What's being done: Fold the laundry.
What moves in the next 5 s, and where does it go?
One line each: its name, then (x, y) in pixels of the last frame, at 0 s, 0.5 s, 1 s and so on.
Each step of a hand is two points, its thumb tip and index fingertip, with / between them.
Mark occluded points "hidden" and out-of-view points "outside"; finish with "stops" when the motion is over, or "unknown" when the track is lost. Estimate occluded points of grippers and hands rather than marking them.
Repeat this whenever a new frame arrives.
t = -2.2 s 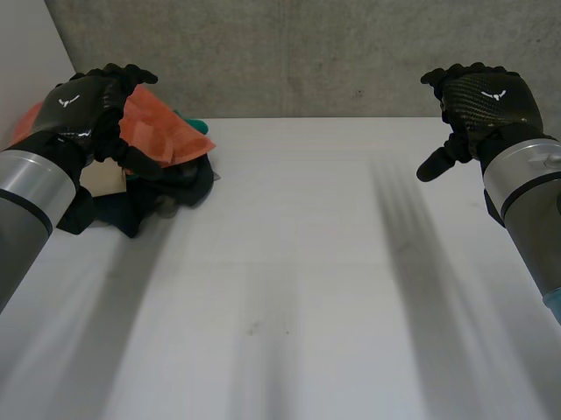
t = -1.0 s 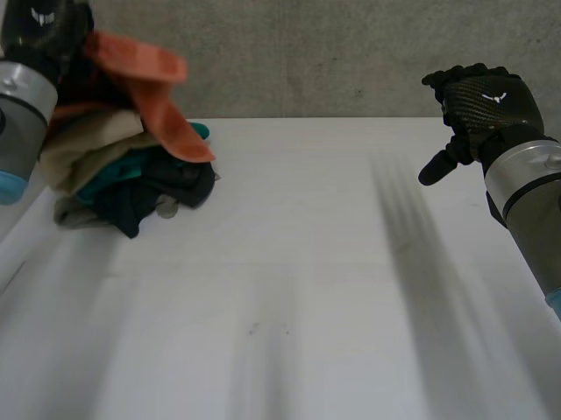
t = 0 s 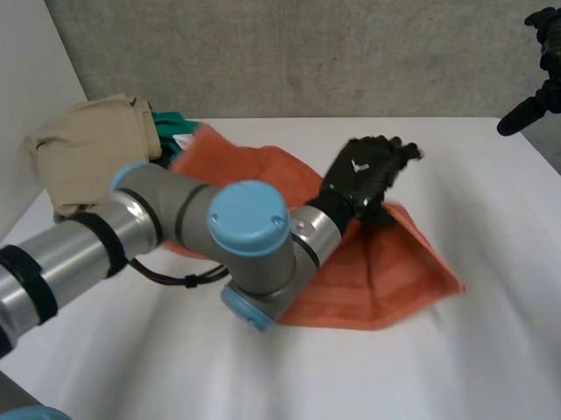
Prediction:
orange towel: (309, 238) (310, 239) (311, 240) (311, 241) (311, 241) (325, 235) (331, 200) (344, 90) (324, 123) (317, 192) (317, 201)
left robot hand: (391, 221)/(420, 156) (298, 230)/(324, 180) (205, 239)/(228, 205) (170, 236)/(191, 209) (172, 241)/(192, 208) (160, 208)/(174, 180) (116, 122)/(114, 100) outside (151, 171)/(153, 151) (157, 224)/(175, 183) (164, 250)/(188, 210)
right robot hand: (501, 131)/(527, 22) (479, 198)/(488, 117) (458, 265)/(449, 211) (450, 289)/(436, 253) (450, 287)/(437, 255) (471, 260)/(457, 228) outside outside (497, 171)/(488, 147) (488, 215)/(477, 183) (485, 231)/(473, 196)

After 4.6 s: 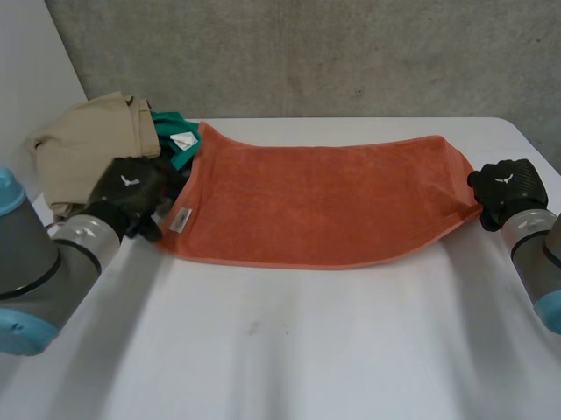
orange towel: (317, 201) (317, 201) (317, 201) (323, 214) (346, 155) (343, 134) (326, 191) (346, 257) (357, 245) (364, 242) (363, 241)
left robot hand: (159, 237)/(181, 191) (166, 254)/(189, 214) (164, 232)/(191, 194) (121, 196)/(145, 169) (116, 90)/(130, 72) (150, 95)/(161, 71) (160, 213)/(182, 175) (142, 270)/(171, 231) (185, 191)/(195, 158) (197, 190)/(211, 143) (188, 210)/(210, 160)
right robot hand: (486, 226)/(474, 192) (485, 232)/(472, 197) (488, 228)/(476, 194) outside outside outside (509, 199)/(499, 178) (534, 254)/(517, 234) (501, 200)/(488, 167) (517, 223)/(498, 167) (537, 284)/(505, 213)

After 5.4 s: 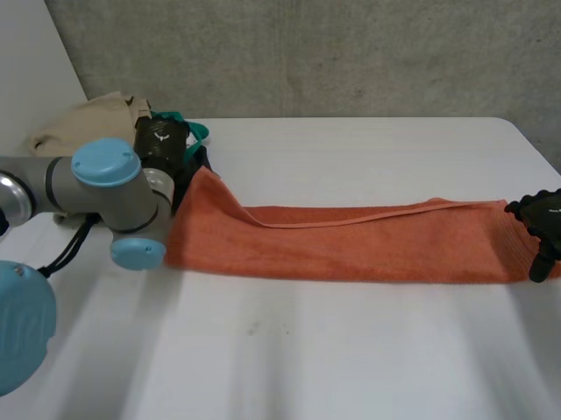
orange towel: (362, 240) (362, 240) (362, 238) (363, 236) (380, 239) (342, 243) (328, 244) (323, 246) (316, 249) (309, 252) (306, 251)
left robot hand: (180, 186)/(188, 149) (217, 209)/(234, 162) (224, 190)/(240, 135) (219, 180)/(231, 119) (197, 171)/(211, 107) (185, 178)/(197, 115) (238, 191)/(253, 114) (255, 217)/(270, 143) (260, 247)/(274, 181) (265, 276)/(277, 219) (291, 241)/(321, 174)
right robot hand: (535, 279)/(507, 209) (531, 283)/(503, 218) (530, 286)/(503, 222) (546, 274)/(522, 225) (506, 219)/(483, 183) (298, 242)/(283, 214) (397, 280)/(372, 246) (409, 284)/(384, 241) (376, 282)/(354, 230) (344, 281)/(323, 219) (341, 290)/(327, 222)

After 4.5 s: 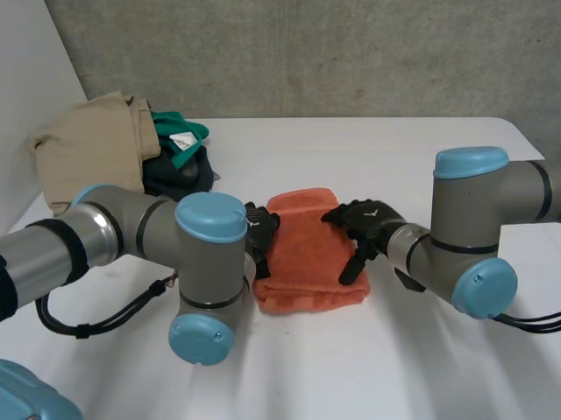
orange towel: (309, 252) (306, 251) (306, 246) (353, 217) (505, 165) (519, 174) stops
khaki shorts: (95, 154) (95, 154) (95, 154) (95, 154) (95, 154) (95, 154) (96, 155) (129, 134) (169, 166) (193, 238) (224, 237)
left robot hand: (265, 276)/(277, 219) (291, 241)/(321, 174) (311, 213)/(355, 138) (310, 210)/(352, 136) (314, 193)/(358, 110) (293, 192)/(338, 94) (133, 170)/(147, 103) (211, 166)/(228, 112) (279, 170)/(310, 99) (212, 181)/(247, 100) (219, 216)/(252, 169)
right robot hand: (344, 281)/(323, 219) (341, 290)/(327, 222) (340, 283)/(332, 218) (381, 213)/(382, 175) (527, 158)/(540, 128) (523, 184)/(530, 147) (422, 228)/(378, 162) (439, 230)/(399, 151) (467, 232)/(441, 149) (458, 251)/(434, 173) (459, 254)/(435, 175)

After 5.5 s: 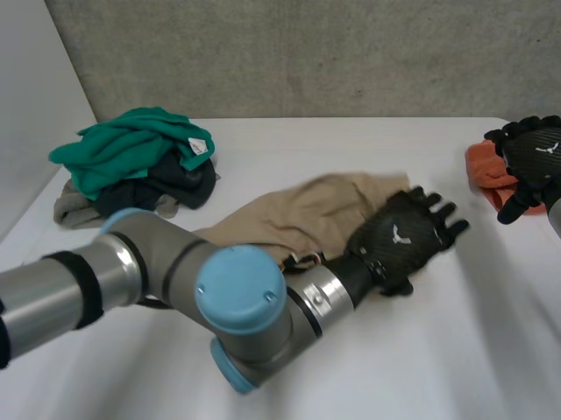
khaki shorts: (302, 234) (316, 243) (329, 252) (322, 124) (328, 141) (309, 98) (306, 143) (316, 234) (321, 271) (325, 248) (344, 250)
left robot hand: (409, 291)/(466, 224) (317, 267)/(353, 217) (224, 244)/(239, 210) outside (186, 60)/(196, 28) (174, 42)/(185, 16) (187, 176)/(210, 140) (203, 260)/(235, 216) (211, 235)/(242, 189) (227, 198)/(252, 126) (226, 188)/(250, 102)
right robot hand: (501, 220)/(486, 136) (455, 228)/(441, 164) (409, 236)/(396, 192) (474, 59)/(484, 40) (459, 57)/(455, 23) (436, 62)/(428, 22) (424, 167)/(408, 134) (429, 258)/(404, 226) (443, 278)/(415, 239) (447, 289)/(418, 223) (440, 251)/(412, 196)

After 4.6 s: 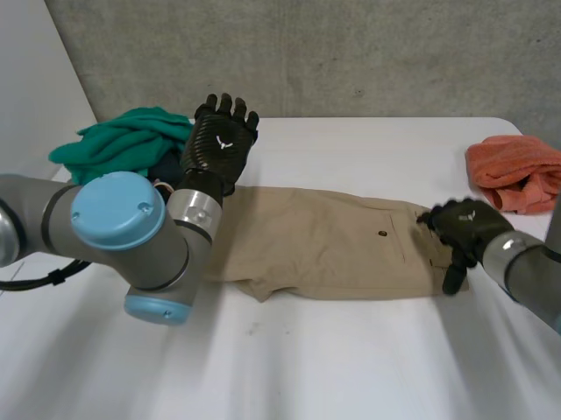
khaki shorts: (326, 243) (349, 252) (348, 258) (332, 261) (319, 264) (316, 264) (321, 211) (436, 177) (523, 164) (526, 167) (527, 167)
left robot hand: (231, 191)/(254, 114) (224, 187)/(249, 99) (234, 206)/(259, 117) (253, 241)/(279, 157) (280, 231)/(317, 145) (316, 205)/(377, 103) (318, 195)/(382, 89) (314, 181)/(375, 72) (319, 177)/(381, 65) (333, 138)/(375, 13) (154, 139)/(179, 71)
right robot hand: (448, 291)/(418, 220) (438, 241)/(410, 190) (425, 233)/(397, 183) (411, 254)/(382, 192) (391, 270)/(360, 193) (350, 308)/(315, 230) (345, 219)/(328, 169) (466, 185)/(460, 145) outside outside (415, 232)/(378, 149)

